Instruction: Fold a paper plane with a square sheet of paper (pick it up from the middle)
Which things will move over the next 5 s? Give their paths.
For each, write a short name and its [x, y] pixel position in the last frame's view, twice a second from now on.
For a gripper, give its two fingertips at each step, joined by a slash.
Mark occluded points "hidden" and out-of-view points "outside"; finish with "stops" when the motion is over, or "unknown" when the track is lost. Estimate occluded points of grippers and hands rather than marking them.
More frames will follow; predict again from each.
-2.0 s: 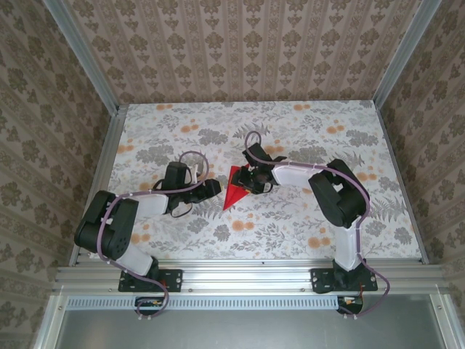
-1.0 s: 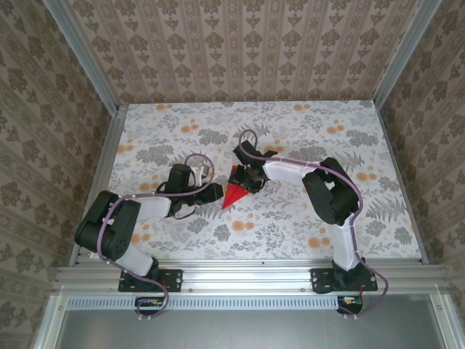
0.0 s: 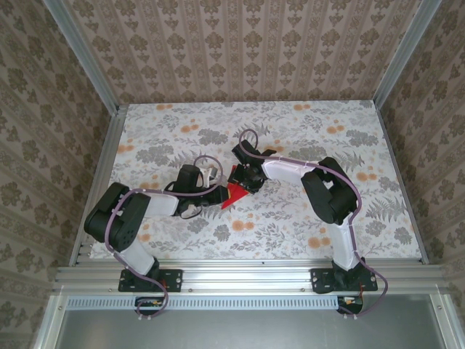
robot's left gripper: [226, 195]/[230, 195] [225, 196]/[228, 196] [226, 197]/[228, 196] [226, 197]/[228, 196] [215, 185]/[219, 184] [216, 190]/[220, 188] [223, 193]/[226, 192] [228, 196]/[231, 195] [228, 198]/[230, 197] stops

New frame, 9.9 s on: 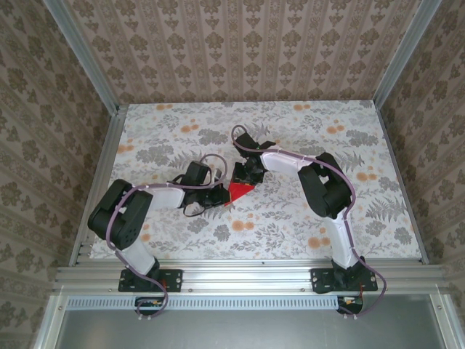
robot's right gripper: [238, 183]/[246, 184] [238, 183]/[246, 184] [238, 183]/[246, 185] [238, 183]/[246, 185] [237, 182]/[245, 183] [242, 175]/[249, 176] [234, 187]/[235, 188] [234, 189]/[235, 189] [235, 186]/[235, 186] [243, 172]/[243, 172] [257, 154]/[257, 154]

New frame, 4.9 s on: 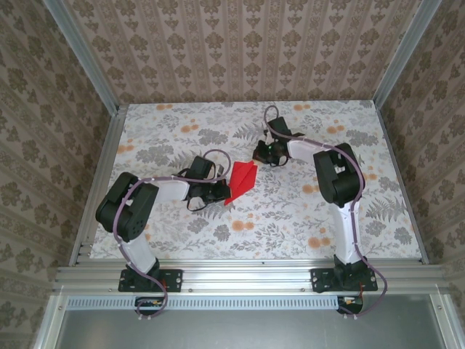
red folded paper: [241, 180] [241, 181] [240, 182] [240, 182] [238, 186] [237, 189] [236, 190] stops
robot's left gripper: [229, 197]/[229, 197] [229, 197]/[229, 197] [229, 197]/[229, 197] [229, 197]/[229, 197] [227, 201]/[227, 201] [223, 208]/[224, 208] [223, 209]/[223, 209] [223, 209]/[223, 209] [223, 209]/[223, 209] [225, 198]/[230, 196] [227, 198]/[231, 196]
robot's right gripper: [254, 158]/[254, 158] [248, 161]/[248, 162] [233, 185]/[233, 185] [235, 187]/[235, 187] [244, 175]/[244, 175] [247, 171]/[247, 171] [243, 171]/[243, 171] [235, 182]/[235, 182] [233, 188]/[233, 189] stops

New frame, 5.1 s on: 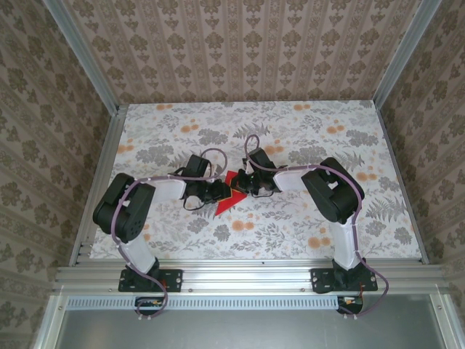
robot's left gripper: [227, 197]/[231, 195] [228, 198]/[231, 197] [221, 208]/[223, 207] [219, 206]/[222, 206] [224, 197]/[227, 197] [225, 203]/[227, 202] [221, 210]/[223, 209] [218, 211]/[220, 210] [223, 201]/[225, 200] [220, 206]/[222, 206] [213, 217]/[215, 216]

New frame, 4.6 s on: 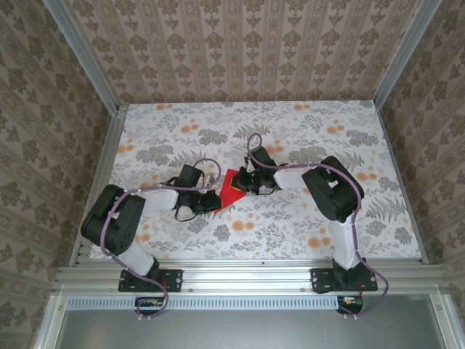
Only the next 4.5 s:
red folded paper: [232, 188] [232, 188] [233, 188] [234, 188] [247, 183] [259, 178] [264, 174] [253, 182] [244, 188] [239, 190]
robot's left gripper: [219, 208]/[221, 208] [211, 217]/[214, 216] [203, 192]/[214, 188] [199, 194]/[215, 189] [192, 193]/[210, 185] [170, 189]/[192, 179] [164, 186]/[185, 175] [152, 185]/[173, 170] [151, 187]/[171, 172] [155, 191]/[175, 176]
robot's right gripper: [233, 186]/[233, 186] [233, 185]/[233, 185] [233, 169]/[241, 174] [238, 180]/[244, 184] [232, 180]/[233, 180] [246, 168]/[246, 168] [255, 166]/[255, 166] [244, 181]/[246, 179] [223, 192]/[232, 188] [236, 182]/[247, 179]

